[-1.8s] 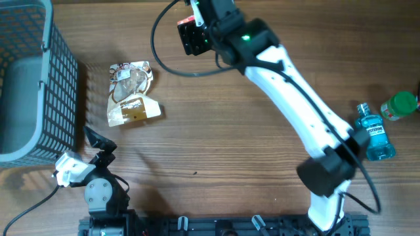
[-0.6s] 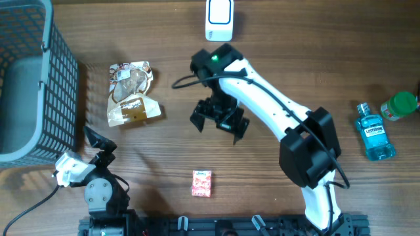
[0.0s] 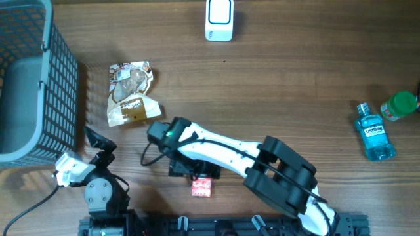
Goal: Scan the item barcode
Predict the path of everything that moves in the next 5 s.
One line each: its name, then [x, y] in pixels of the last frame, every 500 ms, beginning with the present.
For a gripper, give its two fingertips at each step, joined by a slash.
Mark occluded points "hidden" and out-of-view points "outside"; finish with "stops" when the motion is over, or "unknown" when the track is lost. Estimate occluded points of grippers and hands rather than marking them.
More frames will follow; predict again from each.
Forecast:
small pink tissue pack: [201, 184] [200, 184] [201, 159] [202, 134] [201, 125] [201, 125] [201, 125] [201, 125] [201, 126] [200, 130] [187, 125]
robot's right gripper: [184, 174]/[215, 176] [194, 179]/[210, 180] [196, 114]/[214, 132] [213, 107]/[245, 112] [202, 128]/[212, 101] [201, 132]/[209, 107] [194, 142]/[201, 116] [196, 138]/[204, 115] [196, 131]/[209, 116] [192, 130]/[211, 131] [177, 119]/[191, 131]

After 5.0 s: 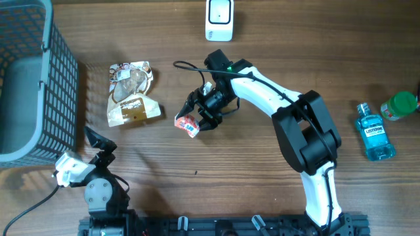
small pink tissue pack: [187, 125] [175, 112] [168, 104] [184, 55] [212, 22] [219, 11] hidden hidden hidden [376, 88] [376, 87]
robot's right gripper: [177, 119]/[191, 131] [164, 102]/[174, 118] [160, 94]/[169, 110] [183, 51]/[198, 57] [209, 6]/[226, 11] [214, 4]/[230, 7] [208, 12]/[226, 10] [208, 3]/[228, 1] [300, 31]/[319, 36] [375, 77]/[388, 91] [398, 1]/outside

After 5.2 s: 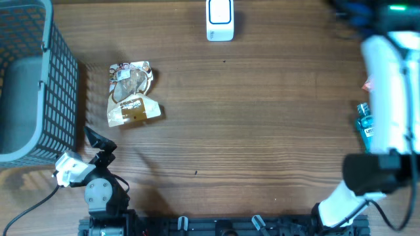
beige and brown snack pouch: [131, 94] [131, 94] [131, 94] [125, 89] [127, 72] [125, 71] [125, 71] [126, 66] [128, 60] [130, 55] [130, 53]
robot's right gripper: outside/[328, 5] [148, 75]/[171, 88] [137, 84]/[159, 97] [119, 106]/[136, 115] [143, 111]/[143, 111] [135, 82]/[155, 102] [116, 81]/[127, 107] [119, 71]/[131, 95] [137, 56]/[153, 76] [141, 49]/[156, 67] [153, 72]/[154, 73]

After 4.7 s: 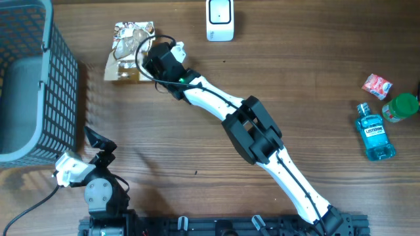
beige and brown snack pouch: [131, 52] [130, 53] [128, 54] [127, 54] [128, 53] [129, 50] [131, 47] [132, 46] [133, 47] [136, 53] [162, 78]
robot's left gripper: [60, 155]/[85, 129] [60, 155]/[85, 129] [86, 137]/[114, 121] [104, 82]/[134, 70] [112, 58]/[119, 55] [119, 60]/[119, 60] [155, 80]/[155, 80] [142, 26]/[142, 26] [133, 37]/[133, 37] [130, 46]/[130, 46] [153, 67]/[153, 67]
robot's right gripper: [145, 60]/[152, 68] [173, 79]/[174, 79] [225, 41]/[252, 63] [249, 43]/[278, 66] [254, 42]/[284, 64] [257, 50]/[287, 70] [257, 51]/[286, 70] [258, 51]/[287, 70] [258, 51]/[287, 70] [272, 63]/[301, 82] [327, 56]/[354, 90]

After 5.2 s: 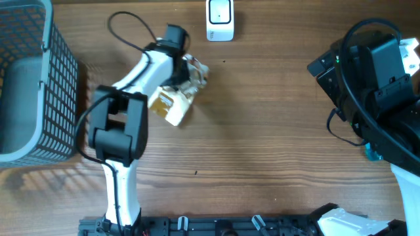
beige and brown snack pouch: [178, 90] [209, 118] [210, 118] [211, 119] [212, 119] [211, 117] [216, 116] [217, 120] [217, 122] stops
robot's left gripper: [177, 81]/[177, 81] [192, 95]/[213, 95] [165, 81]/[169, 80] [181, 121]/[181, 121] [188, 127]/[189, 127] [190, 128]/[190, 128] [187, 130]/[187, 130] [187, 130]/[187, 130] [185, 130]/[185, 130] [197, 91]/[197, 91] [197, 109]/[197, 109]
robot's right gripper: [325, 55]/[352, 90] [330, 57]/[359, 95] [321, 71]/[322, 72] [256, 81]/[257, 81] [230, 110]/[230, 110] [235, 119]/[235, 119] [239, 121]/[239, 121] [223, 108]/[223, 108] [219, 115]/[219, 115] stops

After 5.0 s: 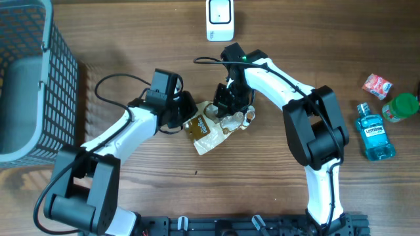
beige and brown snack pouch: [217, 123] [222, 125] [234, 125] [237, 127] [239, 128] [242, 127] [234, 126] [220, 126] [212, 132] [212, 128] [218, 119]
robot's left gripper: [197, 109]/[197, 109] [199, 121]/[199, 121] [203, 122]/[203, 122] [203, 123]/[203, 122] [203, 123]/[203, 123] [196, 120]/[198, 119] [182, 115]/[194, 102] [182, 115]/[194, 101] [180, 115]/[195, 98] [176, 113]/[193, 95] [175, 113]/[192, 95]
robot's right gripper: [219, 116]/[219, 116] [223, 119]/[223, 119] [241, 109]/[254, 113] [255, 116]/[255, 116] [267, 121]/[270, 122] [251, 100]/[282, 111] [254, 121]/[280, 135] [238, 106]/[245, 109] [226, 113]/[232, 114] [231, 103]/[237, 104] [244, 98]/[251, 98]

